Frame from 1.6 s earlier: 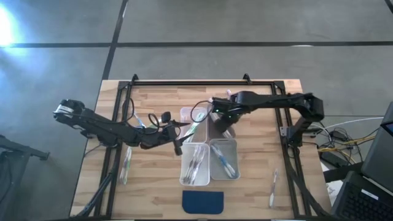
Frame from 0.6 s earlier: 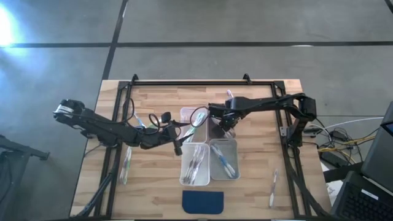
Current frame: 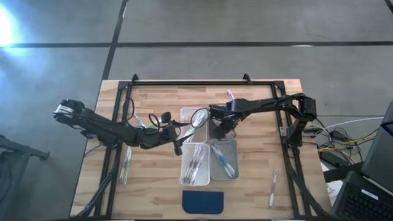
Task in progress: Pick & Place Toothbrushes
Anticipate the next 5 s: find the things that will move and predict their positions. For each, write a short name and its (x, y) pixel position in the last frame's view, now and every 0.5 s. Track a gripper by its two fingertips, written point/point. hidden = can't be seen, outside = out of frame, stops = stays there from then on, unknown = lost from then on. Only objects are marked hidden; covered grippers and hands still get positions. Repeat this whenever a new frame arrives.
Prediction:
green toothbrush: (128, 166) (128, 166) (128, 166) (128, 166) (128, 166) (128, 166) (128, 166) (128, 166) (129, 165) (138, 166) (149, 169)
gray and white toothbrush: (125, 165) (125, 165) (125, 165) (125, 165) (125, 165) (125, 165) (125, 165) (125, 165) (126, 165) (131, 166) (140, 168)
robot's left gripper: (190, 123)/(193, 133) (190, 123)/(193, 133) (190, 123)/(193, 133) (190, 123)/(193, 133) (189, 125)/(192, 134) (171, 117)/(175, 125) (147, 134)/(154, 140) (130, 147)/(137, 151) (118, 151)/(124, 155) (125, 157)/(130, 161) (141, 156)/(145, 161)
robot's right gripper: (225, 130)/(226, 129) (222, 130)/(226, 127) (226, 124)/(231, 118) (236, 106)/(240, 102) (252, 96)/(254, 94) (256, 104)/(257, 103) (256, 108)/(259, 105) (253, 106)/(256, 104) stops

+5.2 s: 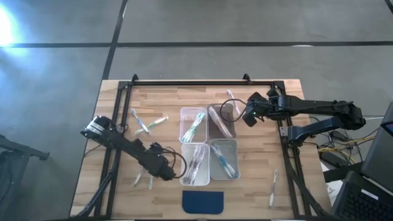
green toothbrush: (151, 171) (151, 171) (151, 171) (151, 171) (152, 170) (152, 170) (154, 167) (160, 154) (167, 142) (180, 135) (190, 120)
robot's left gripper: (139, 152)/(143, 157) (160, 159)/(158, 167) (156, 165)/(150, 169) (157, 167)/(150, 171) (156, 167)/(149, 169) (156, 168)/(154, 169) (158, 167)/(157, 167) (162, 158)/(161, 158) (168, 141)/(168, 141) (180, 128)/(180, 128) (186, 115)/(186, 115)

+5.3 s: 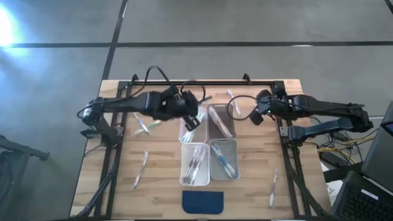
green toothbrush: (193, 106) (193, 110) (192, 114) (192, 118) (193, 123) stops
robot's left gripper: (191, 106)/(191, 106) (192, 104)/(192, 104) (188, 114)/(188, 114) (190, 118)/(190, 118) (193, 122)/(193, 122) (192, 123)/(192, 123) (192, 123)/(195, 124) (196, 122)/(201, 125) (194, 117)/(199, 121) (184, 102)/(190, 107) (170, 93)/(176, 100)
robot's right gripper: (256, 102)/(257, 101) (253, 103)/(254, 102) (251, 104)/(253, 101) (251, 104)/(253, 101) (252, 103)/(253, 102) (252, 104)/(253, 102) (252, 105)/(254, 102) (252, 105)/(254, 103) (253, 105)/(255, 104) (255, 109)/(257, 106) (254, 115)/(257, 112)

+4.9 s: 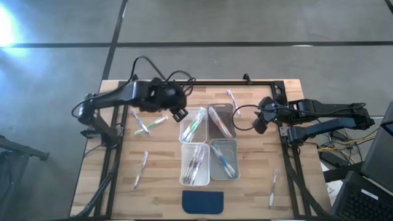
gray and white toothbrush: (273, 188) (273, 188) (273, 188) (273, 188) (273, 188) (273, 188) (275, 188) (277, 188) (277, 184) (265, 160) (253, 142)
robot's left gripper: (173, 94)/(179, 101) (161, 102)/(168, 108) (171, 112)/(176, 118) (174, 113)/(178, 120) (177, 114)/(181, 121) (178, 114)/(182, 121) (177, 115)/(181, 122) (177, 115)/(181, 122) (178, 115)/(181, 122) (178, 117)/(182, 124) (189, 126)/(191, 133)
robot's right gripper: (255, 112)/(257, 109) (264, 126)/(265, 125) (272, 152)/(272, 151) (280, 175)/(282, 175) (276, 179)/(283, 177) (272, 175)/(281, 173) (272, 174)/(278, 173) (274, 174)/(276, 174) (274, 171)/(274, 171) (271, 151)/(271, 151) (254, 135)/(254, 135)

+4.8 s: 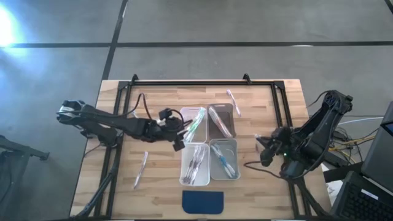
gray and white toothbrush: (258, 145) (247, 142) (237, 154) (228, 160) (226, 159) (224, 158) (224, 158) (222, 153) (216, 141) (211, 129) (205, 139)
robot's left gripper: (184, 122)/(187, 129) (198, 131)/(200, 139) (205, 142)/(204, 151) (211, 150)/(209, 159) (221, 156)/(218, 166) (222, 156)/(219, 166) (222, 155)/(220, 163) (221, 157)/(221, 159) (221, 156)/(220, 159) (206, 135)/(207, 138) (202, 138)/(203, 140)
robot's right gripper: (258, 139)/(258, 139) (250, 138)/(250, 138) (241, 153)/(241, 153) (232, 161)/(232, 161) (230, 157)/(230, 157) (228, 158)/(228, 158) (227, 156)/(227, 156) (227, 157)/(227, 157) (227, 159)/(226, 155) (236, 143)/(238, 134) (255, 112)/(260, 106)

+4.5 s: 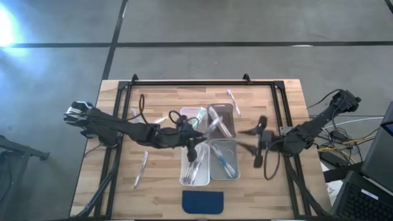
gray and white toothbrush: (211, 129) (205, 139) (199, 149) (193, 159) (194, 160) (195, 161) stops
robot's left gripper: (206, 135)/(207, 138) (202, 138)/(203, 140) (202, 157)/(204, 159) (190, 166)/(192, 168) (190, 168)/(192, 169) (191, 166)/(193, 167) (191, 167)/(192, 168) (191, 167)/(194, 170) (189, 167)/(194, 171) (187, 152)/(192, 157) (173, 121)/(179, 126)
robot's right gripper: (236, 143)/(238, 134) (255, 112)/(260, 106) (259, 103)/(263, 100) stops

